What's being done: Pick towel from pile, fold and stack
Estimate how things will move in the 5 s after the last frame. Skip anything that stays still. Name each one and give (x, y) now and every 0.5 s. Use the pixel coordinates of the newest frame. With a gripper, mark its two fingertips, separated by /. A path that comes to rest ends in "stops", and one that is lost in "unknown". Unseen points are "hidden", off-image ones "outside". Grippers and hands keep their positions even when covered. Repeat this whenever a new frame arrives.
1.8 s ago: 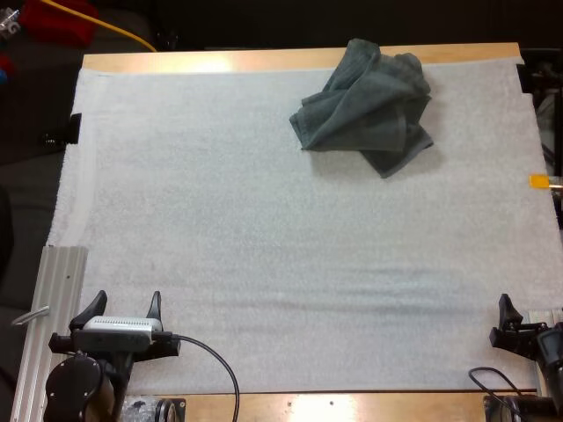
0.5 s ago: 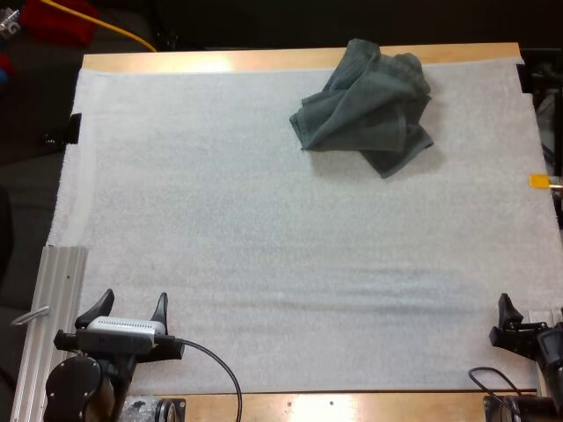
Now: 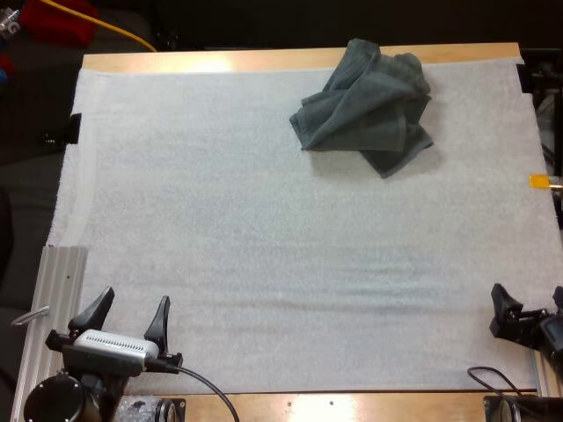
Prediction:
robot's left gripper: (116, 294)/(164, 300) (135, 277)/(182, 293) (149, 271)/(194, 293) (151, 268)/(195, 289) (151, 270)/(196, 291) (156, 274)/(199, 296) stops
robot's right gripper: (500, 294)/outside (496, 255)/(560, 238) (480, 208)/(536, 193) (443, 172)/(495, 159) (387, 151)/(437, 145) (371, 109)/(420, 112) (355, 102)/(400, 112) (344, 98)/(384, 111) (353, 86)/(387, 102) (357, 87)/(384, 107) (352, 71)/(375, 93)

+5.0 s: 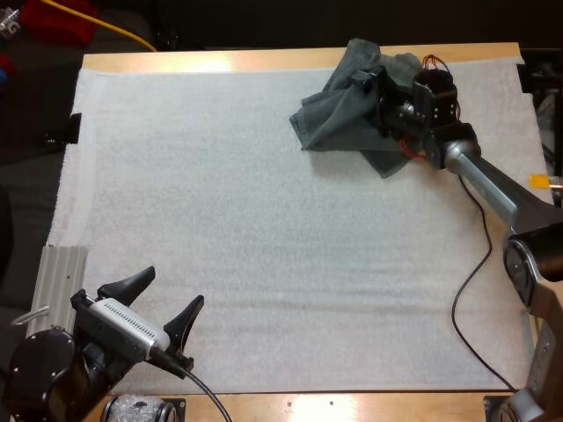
dark gray towel: (365, 99) (364, 101) (365, 110) (369, 129) (374, 149) (343, 201) (312, 247) (289, 272) (278, 293) stops
robot's left gripper: (156, 275)/(199, 297) (157, 276)/(199, 298) (157, 276)/(199, 298) (157, 276)/(199, 298) (157, 276)/(199, 298) (157, 276)/(199, 298) (157, 276)/(199, 298) (157, 280)/(200, 301) (158, 282)/(200, 303) (159, 288)/(201, 308) (160, 293)/(202, 312)
robot's right gripper: (352, 71)/(375, 93) (362, 87)/(365, 90) (362, 82)/(363, 82) (377, 83)/(378, 83) (360, 124)/(361, 123) (315, 194)/(315, 193) (261, 250)/(286, 216) (259, 302)/(283, 265) (287, 304)/(314, 266) (272, 282)/(300, 244) (273, 278)/(298, 244)

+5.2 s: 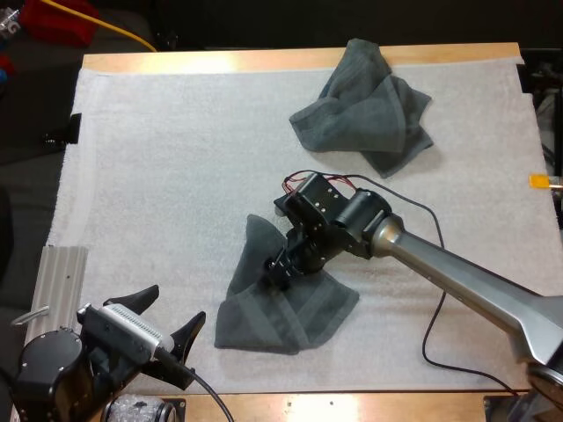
dark gray towel: (278, 293) (278, 293) (278, 292) (279, 291) (281, 289) (290, 274) (304, 267) (320, 262) (327, 275) stops
robot's left gripper: (160, 294)/(202, 313) (161, 297)/(202, 316) (161, 297)/(202, 316) (161, 297)/(202, 316) (161, 297)/(202, 316) (164, 298)/(205, 320) (192, 289)/(227, 318) (218, 285)/(249, 312) (234, 279)/(262, 307) (240, 277)/(266, 306) (259, 277)/(283, 299)
robot's right gripper: (265, 279)/(288, 246) (257, 292)/(277, 263) (251, 296)/(268, 269) (259, 292)/(267, 279) (270, 261)/(270, 260) (297, 210)/(297, 209) (347, 210)/(347, 209) (403, 224)/(403, 224) (397, 265)/(397, 264) (393, 273)/(393, 272) (393, 273)/(394, 272)

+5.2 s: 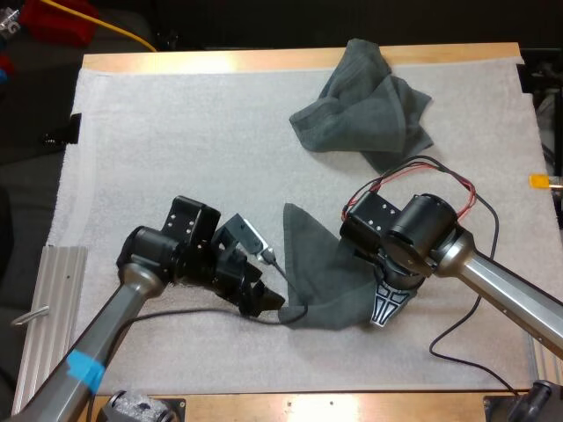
dark gray towel: (327, 276) (327, 276) (327, 276) (327, 276) (327, 276) (327, 276) (327, 276) (327, 275) (324, 266) (322, 255) (318, 272)
robot's left gripper: (265, 275)/(289, 294) (276, 284)/(299, 295) (288, 294)/(311, 305) (280, 289)/(305, 304) (285, 296)/(309, 309) (288, 298)/(307, 308) (296, 312)/(315, 323) (297, 322)/(307, 328) (293, 304)/(295, 305) (263, 245)/(264, 246) (227, 248)/(228, 249)
robot's right gripper: (394, 273)/(394, 272) (394, 273)/(394, 272) (394, 273)/(394, 272) (393, 273)/(393, 272) (392, 275)/(392, 274) (392, 275)/(392, 274) (392, 275)/(392, 274) (392, 275)/(392, 274) (387, 266)/(387, 265) (403, 221)/(403, 220) (394, 245)/(394, 244)

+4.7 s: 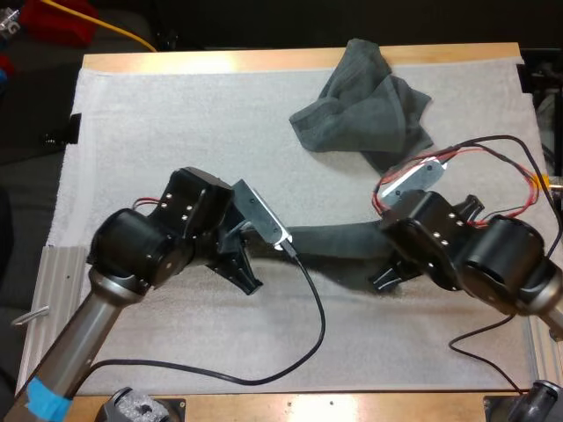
dark gray towel: (321, 252) (317, 285) (312, 319) (313, 313) (316, 298) (318, 283) (318, 275) (317, 268) (317, 262) stops
robot's left gripper: (251, 232)/(252, 233) (220, 272)/(222, 274) (228, 305)/(229, 306) (240, 293)/(241, 294) (250, 258)/(251, 259) (250, 233)/(251, 234) (260, 220)/(262, 221) (258, 205)/(262, 208) (214, 168)/(247, 188) (206, 160)/(241, 181) (214, 172)/(250, 192)
robot's right gripper: (404, 224)/(405, 223) (390, 267)/(390, 266) (388, 291)/(388, 290) (384, 263)/(385, 263) (377, 221)/(377, 220) (372, 201)/(373, 200) (377, 193)/(377, 193) (374, 187)/(374, 187) (379, 174)/(410, 149) (373, 177)/(410, 146) (379, 180)/(423, 158)

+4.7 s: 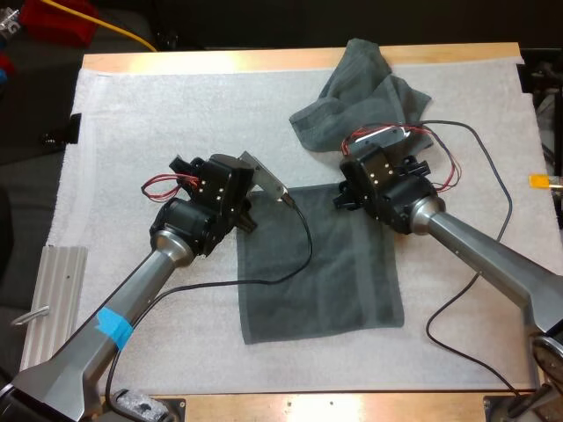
robot's left gripper: (207, 164)/(242, 184) (215, 179)/(252, 198) (216, 213)/(255, 226) (196, 235)/(239, 244) (176, 288)/(218, 295) (168, 340)/(207, 350) (171, 358)/(207, 370) stops
robot's right gripper: (364, 180)/(402, 151) (382, 191)/(425, 170) (386, 194)/(431, 173) (401, 200)/(451, 178) (399, 246)/(450, 216) (410, 294)/(466, 265) (416, 337)/(470, 315) (394, 340)/(443, 322) (384, 342)/(430, 331) (383, 323)/(423, 325) (378, 321)/(411, 326)

